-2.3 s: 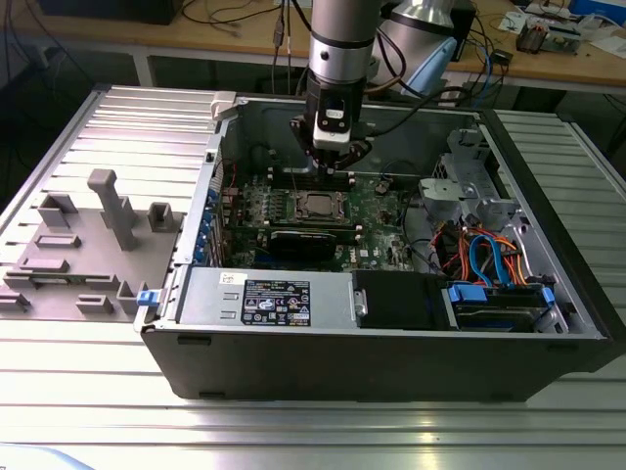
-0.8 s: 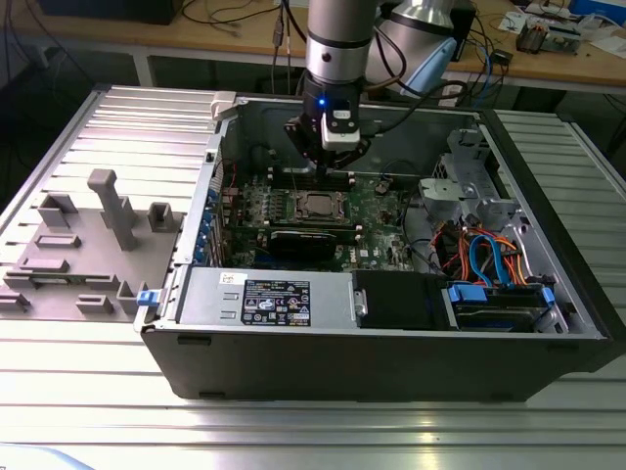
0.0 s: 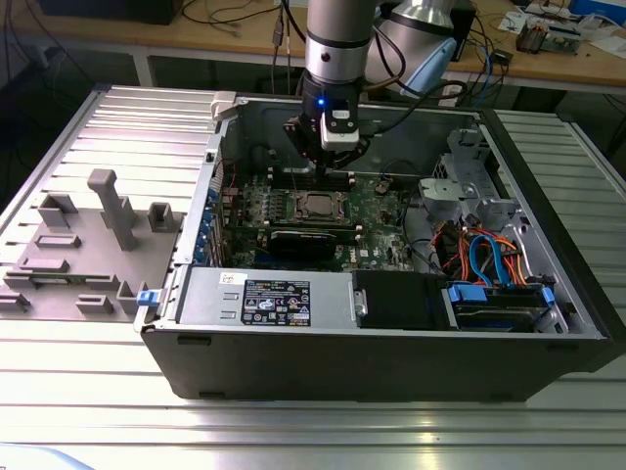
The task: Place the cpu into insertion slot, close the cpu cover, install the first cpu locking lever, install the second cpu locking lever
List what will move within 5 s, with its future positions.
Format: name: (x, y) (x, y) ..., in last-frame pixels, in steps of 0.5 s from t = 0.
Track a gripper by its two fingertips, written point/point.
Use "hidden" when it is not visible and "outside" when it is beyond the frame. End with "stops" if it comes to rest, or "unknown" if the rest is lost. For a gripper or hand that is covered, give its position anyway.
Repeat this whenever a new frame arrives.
gripper: (321, 181)/(321, 181) (321, 181)/(321, 181) (321, 181)/(321, 181) (321, 182)/(321, 182) (322, 182)/(321, 182) (322, 182)/(321, 182) (320, 182)/(319, 182) (314, 182)/(314, 182) (307, 182)/(307, 182) (299, 181)/(298, 181) (292, 181)/(291, 181)

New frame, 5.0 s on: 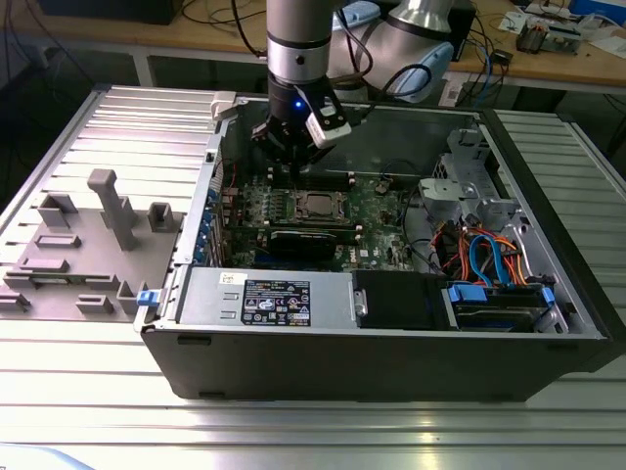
metal CPU locking lever: (293, 180) (293, 180) (293, 180) (293, 180) (293, 180) (294, 180) (294, 179) (295, 179) (299, 178) (312, 181) (314, 182)
gripper: (292, 181)/(291, 181) (286, 181)/(286, 181) (286, 181)/(286, 181) (284, 181)/(284, 181) (282, 180)/(281, 180) (281, 176)/(280, 176) (281, 170)/(280, 170) (285, 168)/(284, 168) (291, 168)/(291, 168) (298, 169)/(298, 169) (301, 169)/(301, 169)

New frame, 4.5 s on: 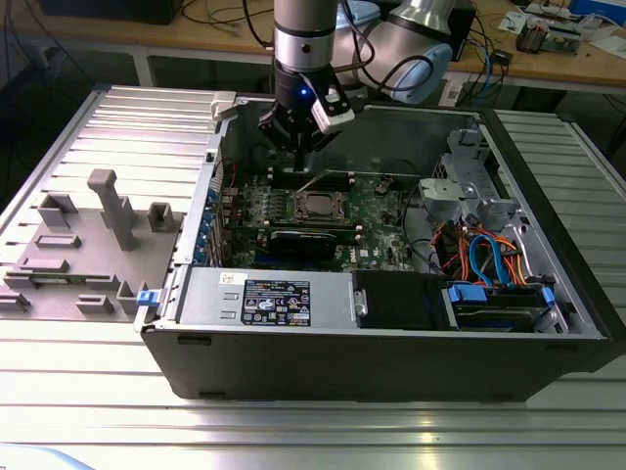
thin metal CPU locking lever: (339, 206) (328, 209) (321, 211) stops

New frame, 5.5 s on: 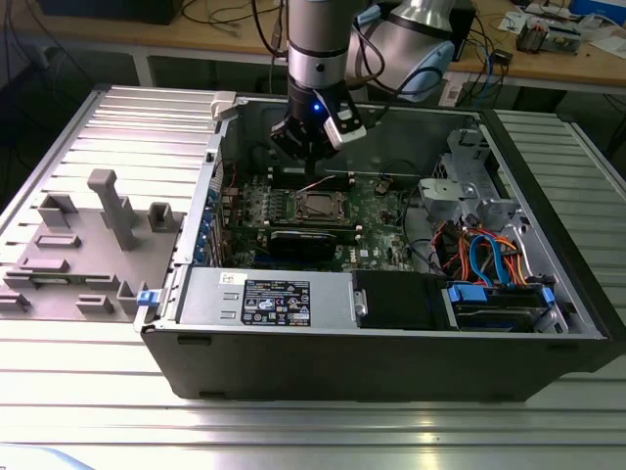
gripper: (309, 175)/(309, 175) (313, 177)/(313, 177) (315, 177)/(315, 177) (316, 177)/(316, 177) (319, 178)/(319, 178) (323, 179)/(323, 179) (327, 182)/(327, 182) (328, 185)/(327, 185) stops

